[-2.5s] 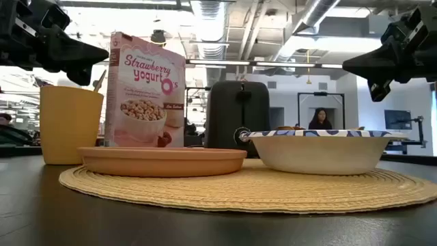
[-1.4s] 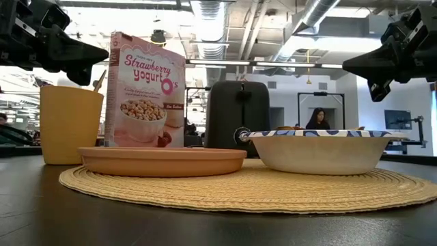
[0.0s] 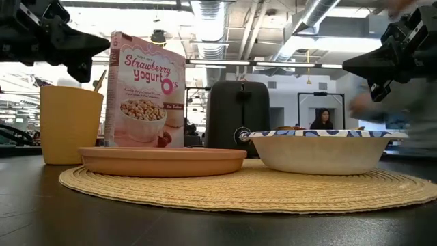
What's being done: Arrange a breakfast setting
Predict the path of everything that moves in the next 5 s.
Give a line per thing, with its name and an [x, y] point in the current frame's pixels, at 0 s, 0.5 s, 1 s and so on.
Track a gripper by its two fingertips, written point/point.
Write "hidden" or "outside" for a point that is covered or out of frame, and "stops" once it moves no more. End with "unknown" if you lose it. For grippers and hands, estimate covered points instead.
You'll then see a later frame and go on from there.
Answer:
pink cereal box: [145, 96] [145, 96] [145, 96] [145, 96] [145, 96] [145, 96] [145, 96] [145, 96] [154, 98] [157, 95] [157, 78]
robot's left gripper: [108, 44]/[108, 44] [109, 35]/[103, 27] outside outside [103, 36]/[106, 22] [102, 63]/[108, 52] [105, 81]/[115, 76] [117, 91]/[127, 89] [125, 109]/[132, 111] [128, 109]/[128, 109] [129, 81]/[129, 81]

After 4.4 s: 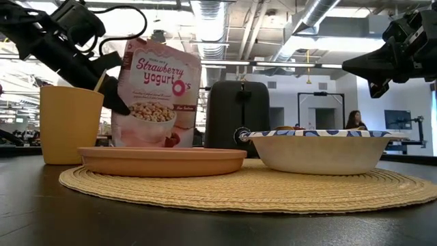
pink cereal box: [156, 98] [158, 82] [153, 60] [173, 45] [193, 31] [211, 21] [218, 16] [220, 12] [232, 8] [234, 4] [220, 3]
robot's left gripper: [129, 111]/[129, 111] [129, 87]/[129, 87] [122, 59]/[122, 59] [124, 31]/[124, 31] [148, 16]/[148, 16] [171, 10]/[171, 10] [174, 5]/[174, 5] [175, 3]/[175, 3] [160, 6]/outside [159, 13]/outside outside
robot's right gripper: [343, 69]/[342, 71] [341, 65]/[340, 68] [344, 58]/[338, 73] [343, 48]/[336, 66] [331, 39]/[325, 56] [307, 25]/[301, 40] outside/[264, 12] [256, 2]/[256, 3] outside outside outside

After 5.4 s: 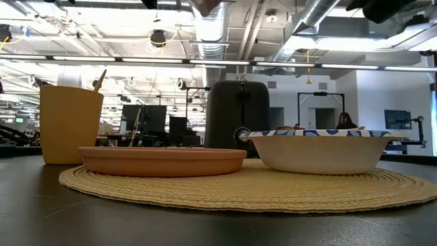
pink cereal box: [207, 3] [199, 3] [196, 5] [201, 17] [215, 34] [227, 40] [240, 43] [244, 41] [242, 36] [240, 31] [237, 32]
robot's left gripper: outside outside outside [145, 32]/[140, 24] [158, 23]/[154, 15] [168, 23]/[165, 14] [181, 10]/[178, 1] [181, 11]/[178, 3] [184, 12]/[181, 5] outside [176, 4]/outside
robot's right gripper: outside outside outside outside/[334, 6] outside/[336, 10] [348, 3]/[338, 17] [348, 3]/[338, 17] [345, 7]/[336, 20] [344, 8]/[335, 21] [343, 6]/[335, 20] outside/[333, 10]

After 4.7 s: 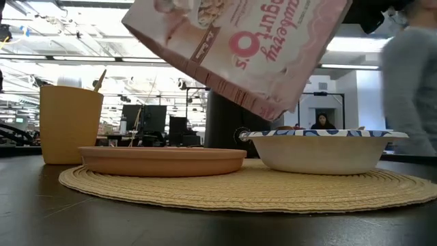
pink cereal box: [239, 29] [235, 34] [244, 29] [248, 29] [251, 30] [254, 31] [253, 38] [262, 45] [264, 45] [260, 42] [258, 44]
paper bowl with blue patterned rim: [322, 151] [322, 151] [322, 151] [322, 151] [322, 151] [322, 151] [322, 151] [321, 151] [309, 150] stops
robot's left gripper: outside [175, 2]/outside outside outside outside outside outside [199, 1]/outside [201, 3]/outside outside [196, 1]/outside
robot's right gripper: [343, 6]/[335, 19] outside/[331, 3] outside outside outside outside outside [319, 14]/[319, 14] [328, 12]/[328, 13] [331, 9]/[331, 9] [331, 9]/[331, 9]

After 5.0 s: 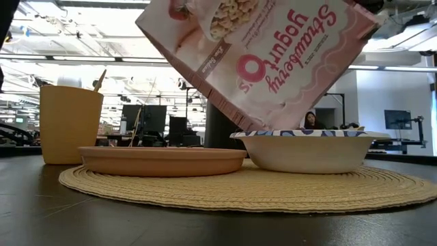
pink cereal box: [258, 44] [259, 42] [261, 41] [258, 41] [256, 40] [258, 36] [255, 29] [247, 16] [246, 16] [244, 15] [227, 10]
robot's left gripper: [196, 1]/outside [197, 1]/outside outside [193, 0]/outside outside outside outside outside outside outside outside

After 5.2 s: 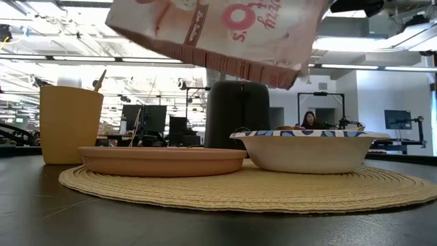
pink cereal box: [221, 8] [201, 23] [190, 10] [181, 6] [171, 5] [166, 5] [165, 5] [165, 5] [165, 26] [158, 54] [148, 75]
robot's left gripper: outside [142, 14]/[136, 6] [135, 17]/[130, 9] outside outside outside outside outside [113, 7]/[118, 0] [114, 12]/outside [111, 19]/[106, 6]
robot's right gripper: [331, 8]/[330, 9] [330, 8]/[330, 9] [317, 30]/[316, 37] [289, 28]/[289, 34] outside outside outside outside outside/[225, 1] [191, 29]/[192, 30] [173, 59]/[174, 60]

